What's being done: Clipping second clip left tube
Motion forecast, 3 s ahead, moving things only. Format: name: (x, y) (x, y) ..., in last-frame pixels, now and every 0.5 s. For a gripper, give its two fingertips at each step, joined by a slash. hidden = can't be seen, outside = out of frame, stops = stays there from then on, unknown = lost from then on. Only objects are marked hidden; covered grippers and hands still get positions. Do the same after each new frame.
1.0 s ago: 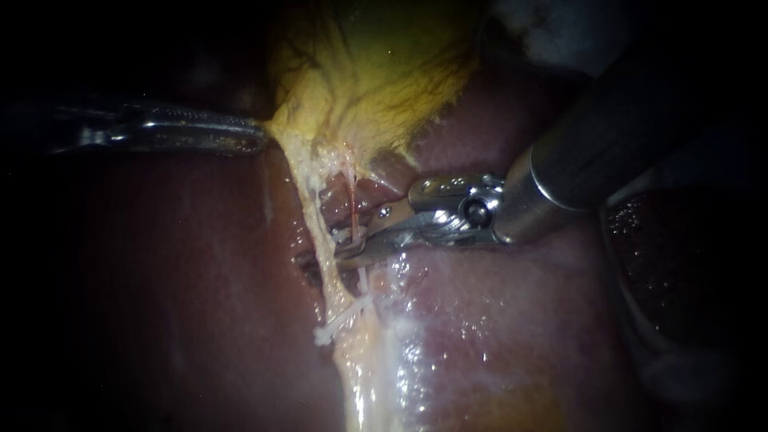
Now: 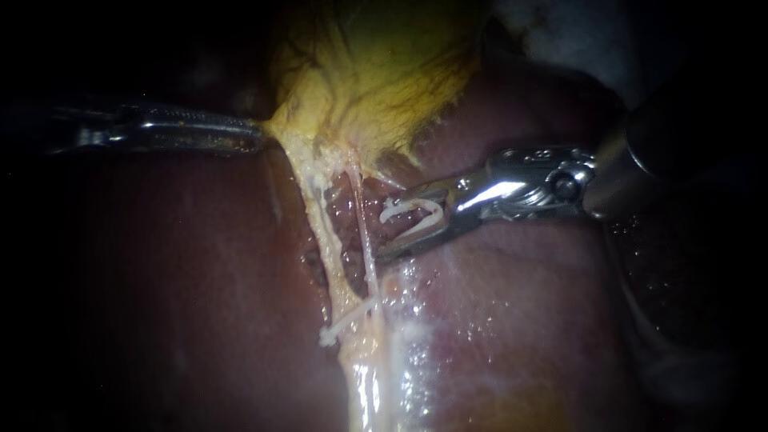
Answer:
white surgical clip: (410, 222) (409, 235) (391, 264) (387, 266) (383, 268) (349, 277) (335, 305)
right gripper: (385, 203)/(370, 260) (371, 218)/(380, 282) (349, 253)/(371, 317) (347, 256)/(366, 314) (346, 259)/(361, 311) (316, 271)/(325, 320) (296, 300)/(316, 352)

